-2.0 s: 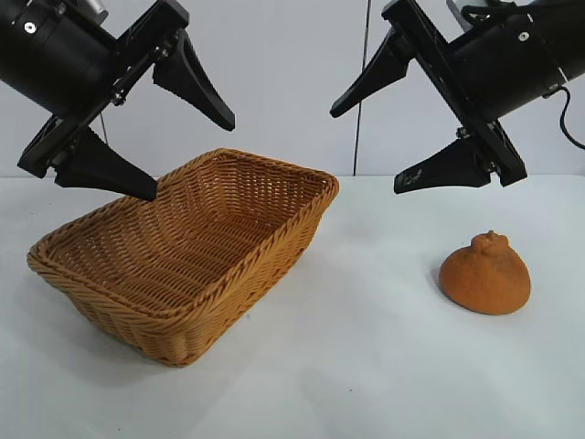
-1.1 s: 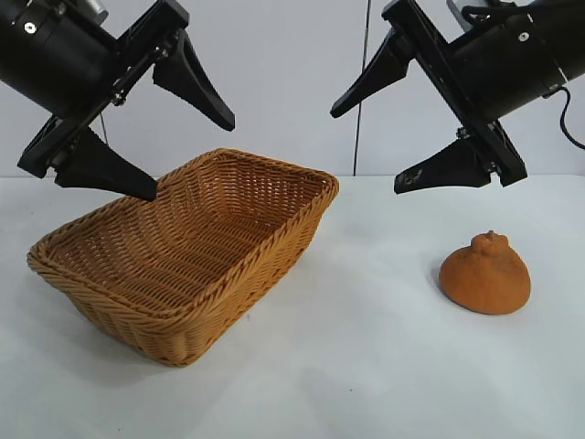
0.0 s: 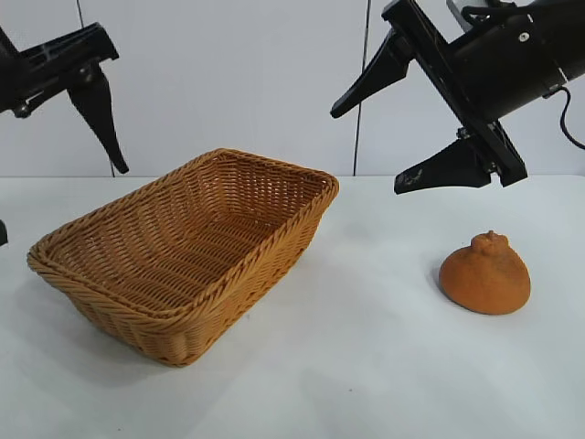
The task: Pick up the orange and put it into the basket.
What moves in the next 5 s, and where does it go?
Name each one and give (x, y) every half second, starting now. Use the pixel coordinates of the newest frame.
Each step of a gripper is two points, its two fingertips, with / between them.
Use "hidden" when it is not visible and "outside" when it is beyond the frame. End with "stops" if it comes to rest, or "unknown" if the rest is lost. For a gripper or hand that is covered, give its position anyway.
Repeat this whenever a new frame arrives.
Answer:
brown wicker basket: (183, 255) (183, 255) (183, 255) (185, 255) (233, 252) (265, 213) (274, 241) (276, 265) (282, 271) stops
robot's left gripper: (24, 221)/(103, 178) (25, 248)/(95, 197) (62, 321)/(125, 276) (83, 347)/(134, 309) (107, 314)/(115, 308) (147, 235)/(154, 232) (152, 237)/(159, 235) (153, 281)/(161, 279) (146, 287)/(189, 275) (118, 212)/(171, 203) outside/(35, 156)

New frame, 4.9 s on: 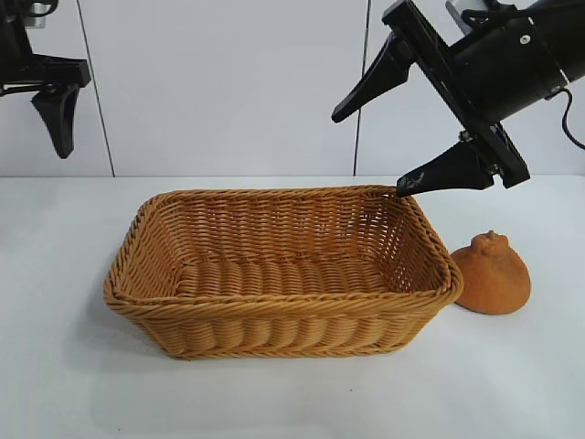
orange with knobbly top: (484, 274) (484, 274) (484, 274) (484, 274) (484, 274) (484, 274) (484, 274) (484, 274) (489, 271) (502, 173) (475, 108)
robot's left gripper: outside/(53, 154) outside outside outside stops
robot's right gripper: (349, 143)/(388, 188) (350, 144)/(389, 189) (350, 145)/(389, 189) (348, 146)/(387, 191) (342, 145)/(383, 192) (456, 131)/(514, 147) (524, 160)/(583, 173) (476, 254)/(528, 270) (483, 282)/(505, 289) (507, 191)/(512, 192) (476, 109)/(481, 111)

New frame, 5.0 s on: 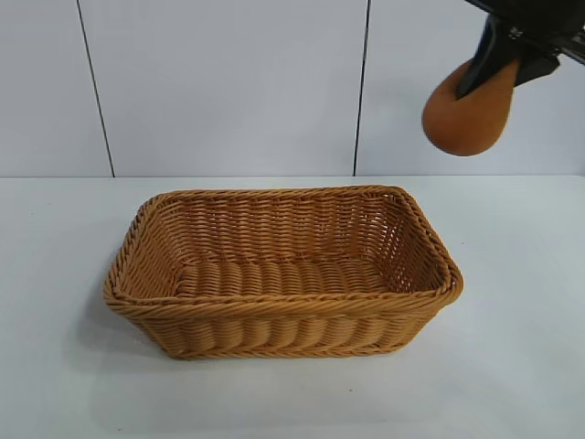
orange with knobbly top: (469, 106) (279, 118) (262, 257) (263, 273) stops
robot's right gripper: (465, 108)/(470, 111) (276, 114)/(282, 116) (259, 261)/(264, 262) (244, 251)/(295, 254) (296, 174)/(355, 170) (407, 142)/(465, 140) (537, 142)/outside outside outside stops

